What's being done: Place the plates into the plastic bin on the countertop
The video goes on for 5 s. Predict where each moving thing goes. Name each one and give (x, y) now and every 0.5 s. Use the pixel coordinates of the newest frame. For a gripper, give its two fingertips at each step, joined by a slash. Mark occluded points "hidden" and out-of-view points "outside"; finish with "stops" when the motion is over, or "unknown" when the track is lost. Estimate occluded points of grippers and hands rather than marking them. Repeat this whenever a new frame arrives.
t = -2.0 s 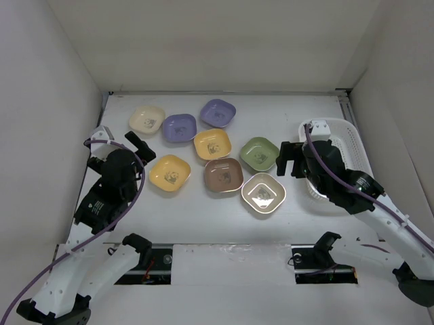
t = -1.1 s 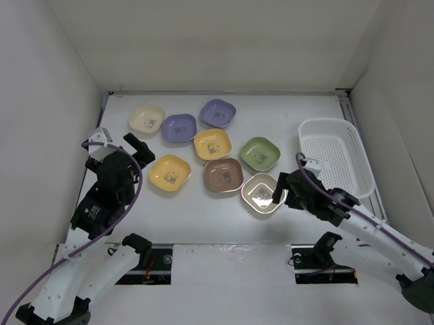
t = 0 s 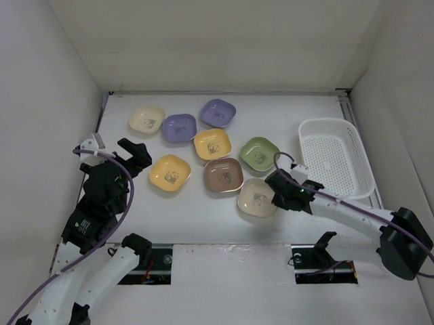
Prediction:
cream square plate: (258, 198) (267, 180) (325, 139) (323, 137) (325, 144) stops
yellow square plate: (170, 173) (170, 173) (170, 173) (170, 173) (170, 173) (169, 173) (168, 174) (198, 150) (268, 112) (312, 128) (294, 124)
robot's left gripper: (119, 157)/(144, 143) (120, 157)/(145, 143) (139, 155)/(165, 145) (149, 154)/(174, 145) (152, 165)/(173, 150) (152, 188)/(169, 170) (161, 192)/(163, 189) (168, 175)/(168, 174) (260, 123)/(261, 123) (299, 137)/(300, 136) (274, 131)/(275, 130)
robot's right gripper: (278, 202)/(278, 202) (288, 189)/(288, 189) (341, 150)/(341, 150) (338, 150)/(338, 150) (332, 142)/(344, 156) (284, 109)/(306, 117) (274, 114)/(297, 117) (277, 117)/(299, 117) (344, 115)/(366, 125) (354, 126)/(375, 138) (310, 125)/(336, 131)

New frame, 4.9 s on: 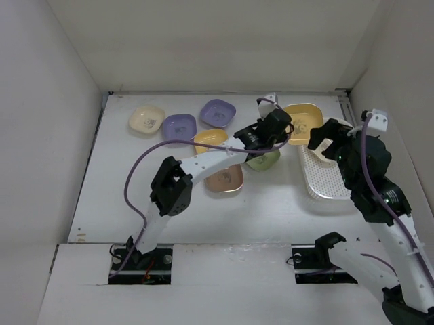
yellow square plate: (302, 124) (272, 127) (278, 131) (312, 126) (319, 135) (326, 144) stops
brown square plate: (224, 175) (224, 175) (224, 175) (224, 175) (224, 175) (224, 175) (228, 169) (234, 162) (235, 144) (270, 125) (325, 121)
robot's left gripper: (283, 131)/(284, 131) (251, 134)/(251, 134) (243, 138)/(250, 137) (202, 150)/(226, 142) (182, 179)/(206, 171) (186, 179)/(209, 171) (210, 175)/(210, 175) (214, 169)/(215, 168) (214, 139)/(215, 139) (200, 132)/(227, 125) (201, 139)/(226, 133)
robot's right gripper: (313, 128)/(340, 136) (295, 119)/(317, 122) (283, 126)/(283, 126) (336, 132)/(336, 132) (341, 146)/(341, 146) (336, 133)/(347, 149) (302, 119)/(322, 131) (276, 128)/(298, 131) (246, 149)/(261, 146) (275, 135)/(275, 135) (347, 135)/(347, 135)

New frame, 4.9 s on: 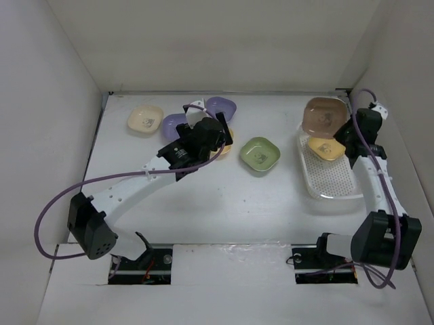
brown square plate: (325, 118) (326, 129) (327, 141) (327, 144) (327, 144) (327, 144) (327, 144) (327, 144) hidden hidden hidden
green square plate: (260, 154) (260, 154) (260, 154) (258, 153) (257, 153) (256, 151) (298, 135) (337, 126) (333, 134) (328, 143) (328, 143)
robot's left gripper: (199, 138)/(225, 131) (205, 145)/(229, 140) (205, 148)/(230, 144) (201, 150)/(226, 144) (186, 146)/(210, 137) (180, 148)/(204, 138) (182, 148)/(206, 138) (187, 152)/(212, 144) (190, 153)/(214, 146) (185, 155)/(208, 145) (164, 154)/(184, 140)
robot's right gripper: (338, 132)/(338, 132) (340, 152)/(340, 152) (336, 146)/(343, 160) (293, 122)/(309, 134) (263, 155)/(280, 163) (268, 159)/(269, 159) (284, 142)/(284, 142) (353, 138)/(353, 138) (345, 140)/(352, 147) (285, 111)/(307, 120) (234, 131)/(254, 133)

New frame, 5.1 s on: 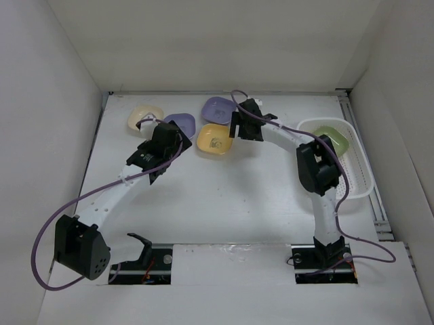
yellow square plate: (215, 139) (219, 139) (238, 150) (326, 119) (329, 140) stops
robot's left gripper: (164, 155)/(185, 140) (165, 156)/(186, 142) (165, 158)/(186, 145) (174, 156)/(195, 144) (176, 151)/(197, 140) (177, 150)/(199, 139) (205, 130)/(223, 118) (228, 131)/(240, 116) (221, 133)/(231, 117) (215, 131)/(223, 118) (218, 127)/(220, 122)
robot's right gripper: (234, 135)/(253, 138) (236, 138)/(245, 139) (257, 145)/(257, 145) (345, 125)/(345, 125) (346, 144)/(350, 148) (322, 123)/(341, 137) (287, 124)/(309, 130) (282, 138)/(303, 142) stops

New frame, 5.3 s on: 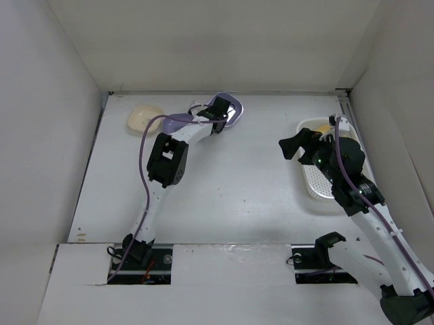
purple square plate: (224, 110) (237, 125) (250, 142) (268, 145) (298, 140) (329, 134) (329, 138) stops
purple square plate: (179, 127) (179, 127) (179, 127) (179, 127) (179, 127) (179, 127) (179, 127) (179, 127) (179, 127) (185, 129) (211, 135)
robot's left gripper: (220, 125)/(221, 125) (237, 128)/(238, 128) (242, 148)/(243, 148) (232, 149)/(233, 149) (213, 143)/(236, 139) (186, 147)/(208, 138) (183, 150)/(206, 141) (165, 155)/(184, 142) (166, 148)/(182, 134) (170, 143)/(176, 138) (199, 141)/(200, 141)
robot's right gripper: (280, 140)/(301, 143) (285, 137)/(306, 140) (269, 137)/(290, 139) (265, 137)/(278, 138) (294, 131)/(294, 131) (343, 145)/(343, 145) (340, 137)/(349, 149) (297, 111)/(316, 121) (279, 121)/(298, 127) (277, 120)/(297, 126) (270, 121)/(289, 125)

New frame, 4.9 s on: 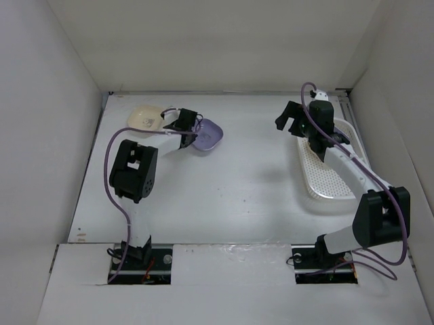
purple square plate: (205, 135) (231, 134) (248, 132) (304, 133) (330, 138) stops
cream square plate: (145, 118) (145, 118) (145, 118) (145, 118) (145, 118) (145, 118) (145, 118) (152, 121) (164, 124) (202, 130) (240, 135)
robot's left gripper: (188, 140)/(189, 140) (212, 133)/(213, 133) (200, 130)/(221, 122) (185, 138)/(207, 129) (181, 142)/(203, 133) (147, 144)/(161, 125) (135, 148)/(142, 128) (137, 133)/(140, 124) (151, 134)/(152, 133) (219, 139)/(220, 138) (223, 135)/(224, 135)
robot's right gripper: (276, 121)/(295, 126) (242, 130)/(260, 127) (261, 125)/(261, 125) (342, 133)/(342, 133) (338, 136)/(347, 149) (319, 116)/(337, 130) (299, 118)/(317, 128) (293, 118)/(311, 127) (283, 117)/(301, 124) (251, 127)/(268, 129) (250, 137)/(260, 138)

